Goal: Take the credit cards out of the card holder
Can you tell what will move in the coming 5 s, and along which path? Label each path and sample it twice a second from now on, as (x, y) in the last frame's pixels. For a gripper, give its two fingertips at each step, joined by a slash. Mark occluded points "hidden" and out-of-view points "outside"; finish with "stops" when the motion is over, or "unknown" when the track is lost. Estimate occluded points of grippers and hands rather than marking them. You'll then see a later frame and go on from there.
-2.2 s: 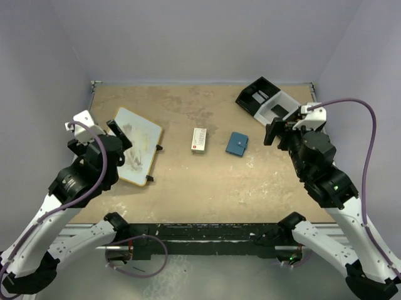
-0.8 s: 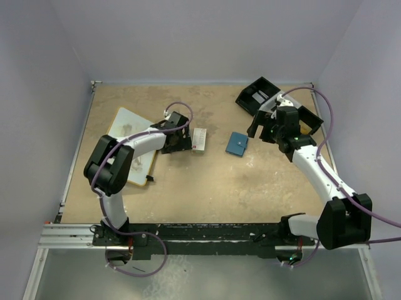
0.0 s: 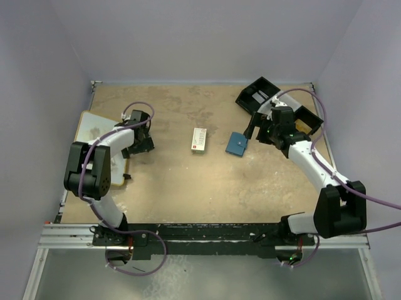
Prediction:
yellow-framed whiteboard: (100, 148) (89, 149) stops
small white box: (199, 140) (199, 140) (199, 140) (199, 140) (201, 146) (211, 171) (223, 197) (227, 206) (229, 211) (231, 213) (232, 214)
blue card holder: (237, 144) (237, 144) (237, 144) (237, 144) (237, 144) (237, 144) (237, 144) (237, 144) (237, 144) (237, 144) (228, 150)
robot's left gripper: (131, 156)/(147, 151) (119, 158)/(135, 152) (133, 145)/(149, 139) (153, 136)/(169, 132) (140, 131)/(157, 125) (138, 134)/(155, 128) (141, 139)/(157, 133) (143, 139)/(159, 134) (146, 141)/(162, 136) (146, 144)/(162, 138) (144, 148)/(160, 142)
robot's right gripper: (245, 132)/(264, 137) (239, 134)/(256, 137) (225, 131)/(236, 132) (219, 125)/(230, 124) (195, 120)/(206, 119) (198, 166)/(206, 163) (200, 189)/(210, 182) (213, 188)/(222, 185) (216, 202)/(228, 200) (231, 129)/(247, 134) (232, 135)/(244, 137)

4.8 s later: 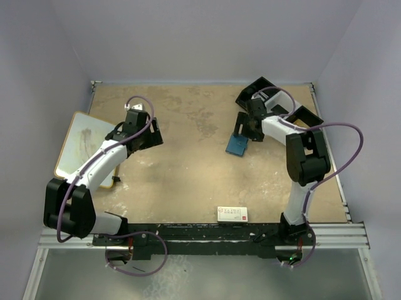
blue card holder: (237, 144) (215, 161) (192, 178) (187, 181) stops
black and white three-compartment tray: (279, 112) (279, 112) (279, 112) (279, 112) (279, 112) (279, 113) (277, 113) (263, 117) (234, 126) (216, 134) (215, 134)
robot's left gripper: (144, 145)/(160, 140) (147, 148)/(163, 143) (158, 161)/(172, 155) (162, 165)/(176, 160) (161, 166)/(175, 161) (160, 166)/(174, 162) (160, 167)/(174, 162) (162, 163)/(176, 158) (162, 163)/(176, 158) (160, 166)/(174, 161) (158, 164)/(172, 159)
robot's right gripper: (235, 134)/(250, 138) (216, 146)/(225, 146) (195, 152)/(209, 151) (248, 100)/(263, 107) (258, 104)/(271, 110) (255, 106)/(267, 112) (252, 108)/(262, 113) (244, 118)/(255, 122) (211, 133)/(222, 135) (192, 144)/(204, 145) (192, 127)/(202, 126)

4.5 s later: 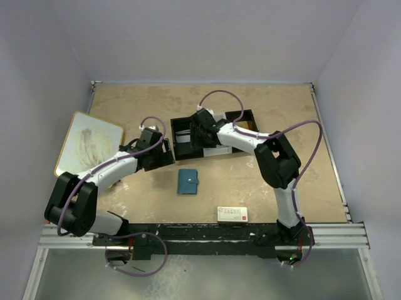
robot's left gripper: (160, 166)/(174, 161) (158, 164)/(171, 159) (141, 149)/(154, 142) (139, 152)/(153, 145) (139, 153)/(152, 145) (139, 153)/(152, 145) (139, 153)/(152, 146) (151, 155)/(164, 148) (159, 158)/(173, 153) (165, 164)/(178, 159) (166, 171)/(179, 167)
robot's right gripper: (192, 145)/(204, 145) (191, 125)/(201, 125) (185, 141)/(187, 141) (181, 140)/(182, 139) (183, 143)/(184, 142) (183, 137)/(185, 137) (182, 134)/(187, 133) (212, 125)/(223, 125) (221, 130)/(235, 130) (220, 137)/(233, 138) (215, 137)/(228, 139)

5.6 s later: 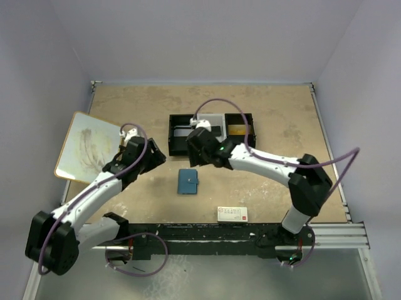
blue card holder: (187, 181) (187, 181) (187, 181) (188, 181) (189, 181) (189, 181) (190, 181) (194, 181) (195, 180) (199, 180) (204, 181)
robot's left gripper: (153, 163)/(164, 156) (139, 166)/(149, 156) (142, 169)/(153, 160) (159, 178)/(170, 171) (174, 182)/(186, 179) (177, 179)/(188, 176) (177, 179)/(188, 176) (171, 175)/(187, 171) (160, 164)/(176, 158) (178, 169)/(192, 165) (209, 170)/(219, 169)
robot's right gripper: (191, 159)/(203, 157) (181, 178)/(190, 175) (184, 180)/(190, 178) (190, 177)/(191, 177) (192, 177)/(193, 177) (202, 175)/(203, 176) (204, 179)/(206, 180) (204, 171)/(204, 171) (196, 168)/(196, 168) (222, 175)/(222, 175) (228, 183)/(228, 183)

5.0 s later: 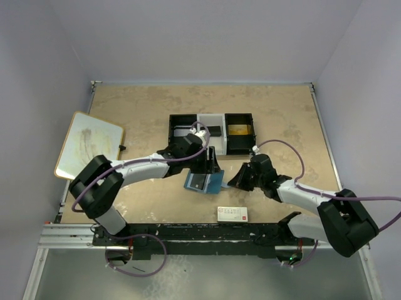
robot's left gripper: (210, 171)/(220, 170) (213, 178)/(216, 178) (212, 177)/(215, 177) (204, 168)/(208, 168) (194, 178)/(197, 178) stops
robot's right gripper: (228, 182)/(228, 182) (228, 174)/(230, 175) (220, 167)/(222, 168) (219, 176)/(220, 177) (217, 175)/(218, 176) (208, 178)/(210, 178) (204, 180)/(206, 181) (205, 180)/(205, 180) (204, 180)/(206, 180) (206, 179)/(206, 179) (207, 175)/(209, 175)

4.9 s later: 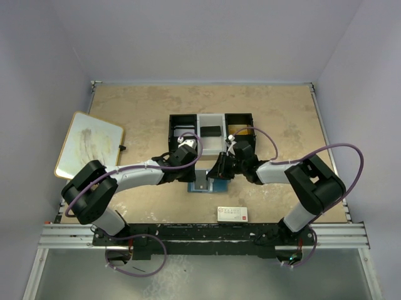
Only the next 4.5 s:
black credit card: (201, 180) (202, 179) (204, 180) (206, 180) (209, 181) (214, 182) stops
robot's left gripper: (195, 178)/(196, 178) (196, 179)/(196, 179) (199, 178)/(199, 178) (199, 177)/(199, 177) (199, 177)/(199, 177) (199, 177)/(199, 177) (200, 172)/(205, 172) (206, 178)/(207, 178) stops
robot's right gripper: (207, 175)/(209, 175) (205, 175)/(205, 175) (212, 176)/(212, 176) (212, 178)/(213, 179) (214, 179)/(214, 179) (220, 179)/(220, 179) (219, 178)/(219, 178) (219, 179)/(220, 179) (218, 180)/(220, 181) (215, 180)/(217, 182)

